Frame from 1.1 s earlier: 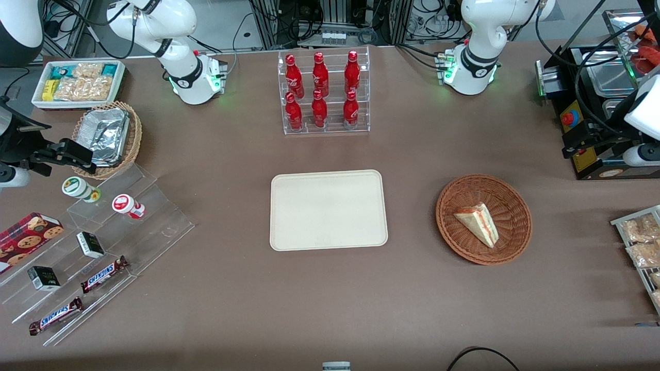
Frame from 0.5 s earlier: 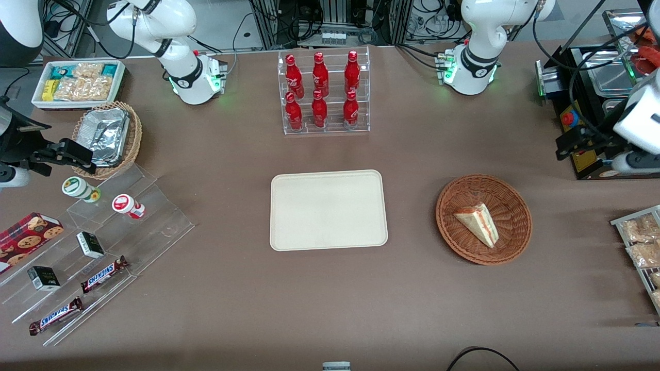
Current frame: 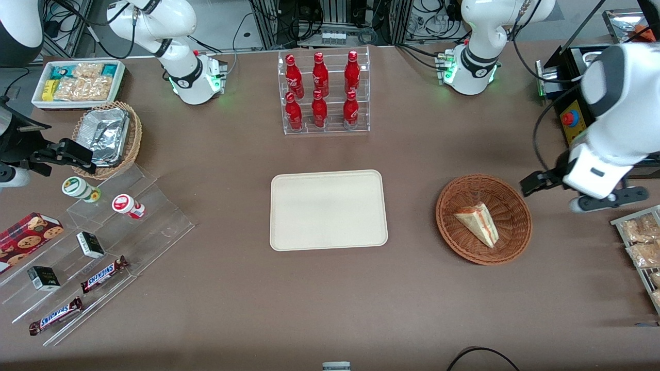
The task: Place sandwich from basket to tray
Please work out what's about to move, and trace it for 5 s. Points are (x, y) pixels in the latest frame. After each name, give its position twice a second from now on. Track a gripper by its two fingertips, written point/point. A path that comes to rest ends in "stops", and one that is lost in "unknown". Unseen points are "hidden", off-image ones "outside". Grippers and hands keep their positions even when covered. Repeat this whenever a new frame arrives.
triangular sandwich: (477, 224) (477, 224) (477, 224) (478, 225) (478, 227) (479, 227) (479, 230) (459, 225) (405, 217) (360, 212) (343, 212)
gripper: (525, 193)/(561, 186) (491, 210)/(519, 196) (480, 214)/(503, 198) (473, 216)/(494, 200) (468, 221)/(488, 205) (470, 219)/(481, 211) (478, 220)/(481, 217) (460, 212)/(465, 210) (394, 198)/(399, 197) (357, 198)/(362, 197) (334, 197)/(339, 197)

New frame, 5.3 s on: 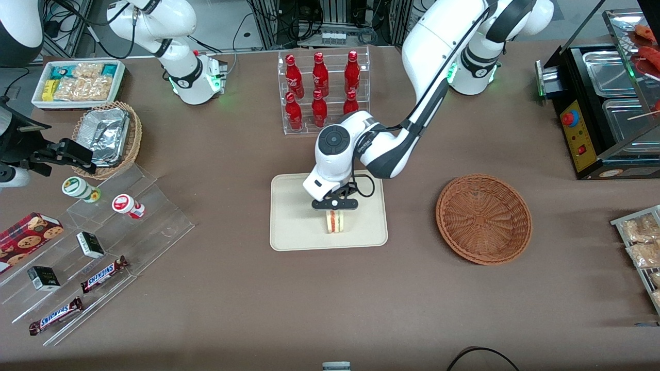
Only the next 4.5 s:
gripper: (332, 198)/(337, 198) (325, 194)/(332, 194) (316, 195)/(341, 195) (334, 202)/(365, 198) (394, 205)/(428, 195) (446, 205)/(482, 195) (504, 191)/(542, 184) (531, 174)/(572, 169) (546, 161)/(587, 158) (554, 156)/(598, 155)

